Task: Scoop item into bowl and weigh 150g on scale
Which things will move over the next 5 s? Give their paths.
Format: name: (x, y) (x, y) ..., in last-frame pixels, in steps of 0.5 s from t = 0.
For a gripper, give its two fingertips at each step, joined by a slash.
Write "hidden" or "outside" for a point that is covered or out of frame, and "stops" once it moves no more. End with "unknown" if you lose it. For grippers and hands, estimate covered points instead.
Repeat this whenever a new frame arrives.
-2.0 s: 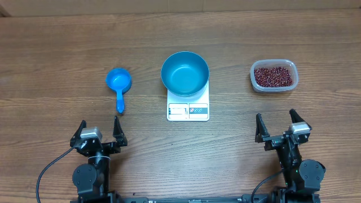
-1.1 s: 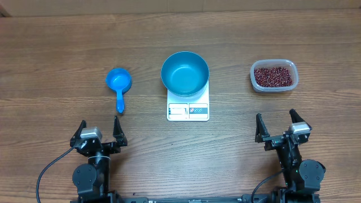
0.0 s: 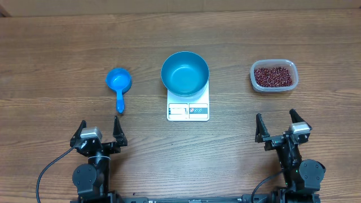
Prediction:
robot's left gripper: (86, 121)/(116, 117) (86, 121)/(116, 117) (86, 121)/(116, 117) (86, 121)/(116, 117) (90, 122)/(120, 119) (81, 125)/(114, 122) (76, 122)/(110, 117) (75, 111)/(108, 104) (80, 105)/(110, 97) (82, 104)/(112, 97) (82, 101)/(112, 95)

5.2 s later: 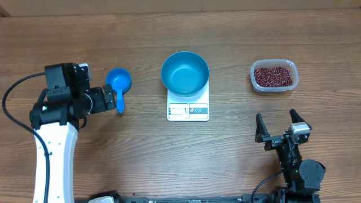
robot's left gripper: (83, 102)/(112, 95) (86, 98)/(114, 90) (88, 95)/(115, 86) (92, 92)/(117, 83) (94, 91)/(118, 82) (95, 84)/(120, 78) (94, 78)/(120, 79) (94, 78)/(120, 80) (93, 74)/(119, 77) (98, 78)/(122, 82) (101, 77)/(118, 80)

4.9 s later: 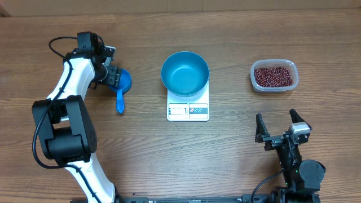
blue measuring scoop: (119, 85) (119, 86) (119, 87) (116, 82) (114, 76) (112, 75) (113, 89) (126, 99) (146, 99) (155, 94) (158, 89)
robot's left gripper: (101, 77)/(118, 80) (103, 82)/(120, 85) (107, 82)/(116, 83) (112, 82)/(112, 82) (110, 82)/(110, 82) (98, 73)/(98, 73) (100, 98)/(100, 98) (111, 114)/(111, 113) (133, 107)/(133, 107) (145, 99)/(145, 98) (147, 97)/(147, 97)
robot's right gripper: (259, 115)/(290, 110) (259, 115)/(290, 110) (259, 115)/(290, 110) (259, 115)/(290, 110) (259, 115)/(290, 110) (259, 115)/(290, 110) (259, 115)/(290, 110) (259, 115)/(290, 110) (259, 115)/(290, 110) (263, 112)/(288, 105) (250, 79)/(265, 78)

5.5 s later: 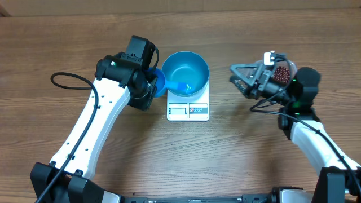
blue measuring scoop: (160, 83) (170, 83) (174, 83) (177, 82) (181, 82) (183, 82) stops
robot's left gripper: (149, 96)/(150, 96) (162, 96)/(162, 96) (167, 98)/(167, 98) (168, 96)/(168, 95) (173, 98)/(173, 97) (174, 97)/(174, 96) (175, 94)/(175, 94) (176, 91)/(176, 91) (176, 91)/(176, 91) (175, 94)/(175, 93) (174, 95)/(174, 95)
robot's right gripper: (229, 69)/(229, 77) (200, 73)/(203, 81) (198, 71)/(201, 80) (194, 75)/(199, 80) stops

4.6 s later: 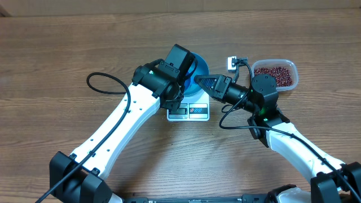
blue measuring scoop: (184, 81) (184, 81) (184, 81) (184, 81) (184, 81) (184, 81) (184, 81) (186, 81) (196, 82) (214, 87) (243, 86)
robot's left gripper: (175, 94)/(175, 93) (174, 95)/(174, 95) (173, 94)/(173, 94) (174, 91)/(174, 91) (174, 91)/(174, 91) (170, 102)/(178, 80) (160, 105)/(171, 77) (147, 97)/(159, 66) (142, 95)/(158, 66) (135, 96)/(152, 67) (134, 98)/(153, 71)
robot's right gripper: (196, 78)/(197, 78) (195, 76)/(198, 79) (196, 77)/(198, 78) (196, 77)/(198, 78) (197, 77)/(197, 77) (197, 77)/(197, 77) (197, 79)/(197, 79) (200, 78)/(200, 78) (210, 79)/(210, 79) (224, 83)/(224, 83) (254, 84)/(254, 84)

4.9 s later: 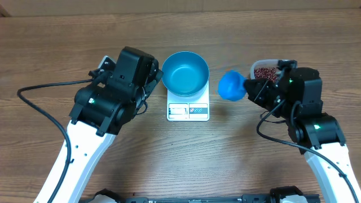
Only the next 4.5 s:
blue measuring scoop: (236, 86) (271, 84) (278, 86) stops
robot's left gripper: (133, 99)/(152, 71) (154, 89)/(169, 84) (177, 95)/(177, 96) (203, 99)/(203, 99) (194, 109)/(194, 109) (192, 115)/(192, 115) (191, 111)/(191, 111) (192, 113)/(192, 113) (193, 113)/(193, 113) (191, 107)/(191, 107)
robot's right gripper: (247, 84)/(247, 84) (280, 83)/(280, 83) (286, 80)/(286, 80) (285, 86)/(286, 86) stops

